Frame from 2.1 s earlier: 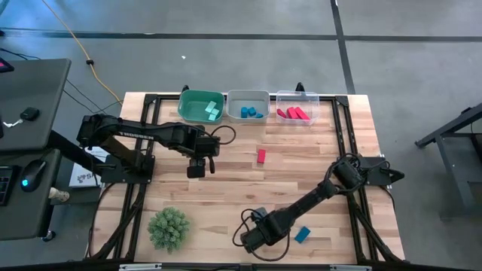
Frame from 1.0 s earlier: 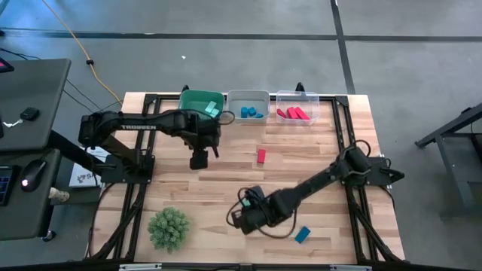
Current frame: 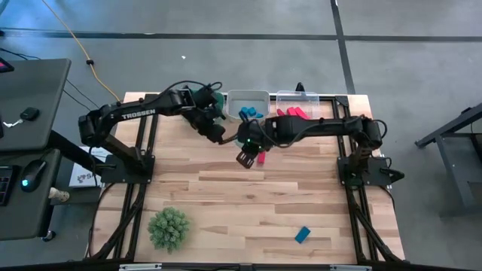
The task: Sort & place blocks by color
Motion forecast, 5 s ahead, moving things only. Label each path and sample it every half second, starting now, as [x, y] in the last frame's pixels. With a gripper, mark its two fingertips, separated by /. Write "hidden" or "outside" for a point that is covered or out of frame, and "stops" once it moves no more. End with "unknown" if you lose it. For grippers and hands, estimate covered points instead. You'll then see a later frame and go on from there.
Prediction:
robot's left gripper: [218, 139]/[223, 142] [226, 135]/[231, 137] [232, 134]/[237, 134] [233, 133]/[237, 134] [237, 132]/[238, 132] [239, 132]/[239, 132] [235, 127]/[235, 127] [220, 111]/[220, 111] [208, 99]/[208, 99] [204, 97]/[204, 97] [203, 110]/[203, 110]
robot's right gripper: [244, 150]/[246, 146] [245, 142]/[247, 138] [245, 141]/[246, 136] [239, 141]/[240, 136] [240, 137]/[242, 132] [240, 137]/[242, 131] [245, 135]/[248, 125] [247, 135]/[250, 125] [243, 126]/[248, 117] [244, 120]/[250, 111] [244, 120]/[250, 112]

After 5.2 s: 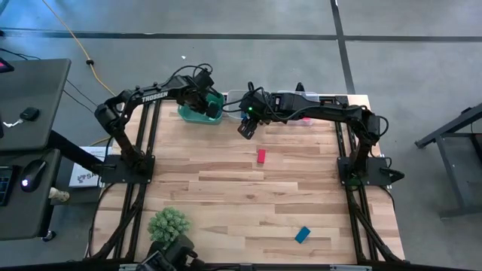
robot's left gripper: [204, 111]/[204, 111] [204, 114]/[205, 114] [204, 116]/[205, 117] [202, 115]/[206, 118] [206, 106]/[210, 109] [209, 92]/[212, 96] stops
robot's right gripper: [243, 121]/[249, 113] [241, 126]/[248, 119] [243, 131]/[250, 126] [250, 147]/[258, 141] [259, 153]/[268, 148] [256, 150]/[267, 147] [254, 156]/[266, 154] [255, 161]/[265, 159] [255, 162]/[265, 161] [259, 161]/[264, 160] [262, 150]/[267, 149]

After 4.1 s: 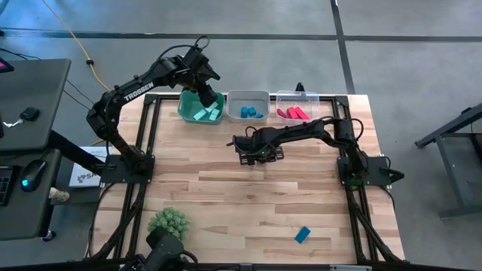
robot's right gripper: [255, 162]/[266, 160] [259, 161]/[264, 160] [262, 145]/[267, 144] [277, 115]/[281, 114] [291, 101]/[296, 100] [294, 113]/[298, 110] [298, 118]/[303, 116] [298, 120]/[303, 118] [297, 122]/[305, 117] [299, 117]/[307, 112] [289, 121]/[298, 116]

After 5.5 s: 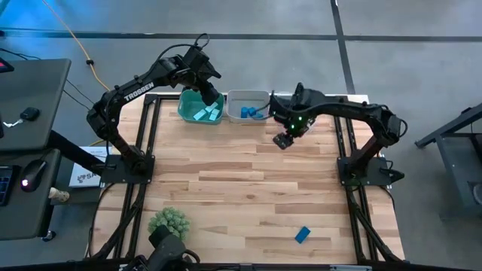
robot's left gripper: [210, 86]/[213, 90] [216, 102]/[219, 106] [226, 126]/[229, 130] [228, 148]/[231, 152] [228, 157]/[231, 162] [229, 157]/[231, 161] [228, 159]/[231, 164] [228, 163]/[231, 168] [228, 164]/[230, 169] [228, 164]/[230, 169] [228, 160]/[231, 165]
robot's right gripper: [286, 144]/[294, 138] [288, 167]/[290, 157] [300, 191]/[296, 179] [308, 216]/[300, 205] [310, 230]/[302, 219] [310, 235]/[301, 223] [311, 238]/[302, 226] [310, 237]/[302, 226] [309, 232]/[306, 227] [309, 228]/[306, 223] [293, 209]/[291, 203]

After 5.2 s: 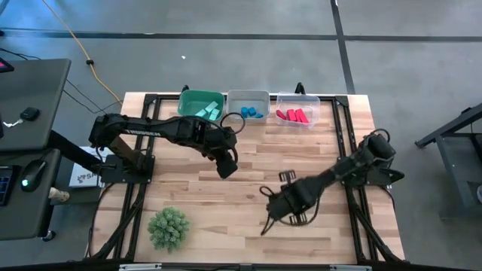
blue block: hidden hidden hidden [250, 109] [249, 104] [248, 99] [252, 105] [254, 104] [252, 109] stops
robot's left gripper: [228, 156]/[231, 161] [228, 140]/[231, 144] [224, 122]/[227, 126] [218, 109]/[222, 113] [216, 105]/[220, 108] [218, 103]/[222, 107] [220, 102]/[223, 105] [221, 101]/[224, 105] [223, 99]/[226, 103] [224, 98]/[227, 102] [227, 107]/[229, 112]
robot's right gripper: [289, 201]/[287, 195] [275, 176]/[275, 170] [264, 149]/[264, 144] [254, 120]/[256, 116] [245, 92]/[249, 89] [247, 105]/[250, 103] [253, 112]/[257, 110] [255, 112]/[260, 109] [253, 112]/[259, 109] [248, 106]/[253, 102] [246, 99]/[250, 93]

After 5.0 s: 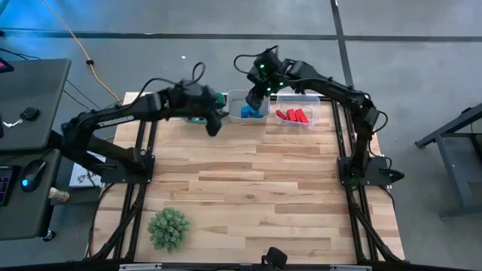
robot's left gripper: [227, 107]/[229, 112] [207, 120]/[208, 124] [197, 135]/[198, 139] [193, 143]/[193, 147] stops
robot's right gripper: [246, 99]/[250, 93] [255, 70]/[259, 64] [263, 48]/[268, 42] [262, 49]/[267, 43] [263, 53]/[267, 47] [301, 73]/[303, 64] [311, 103]/[312, 95] [314, 130]/[314, 122] [314, 148]/[313, 141] [305, 158]/[304, 152] [303, 152]/[303, 147]

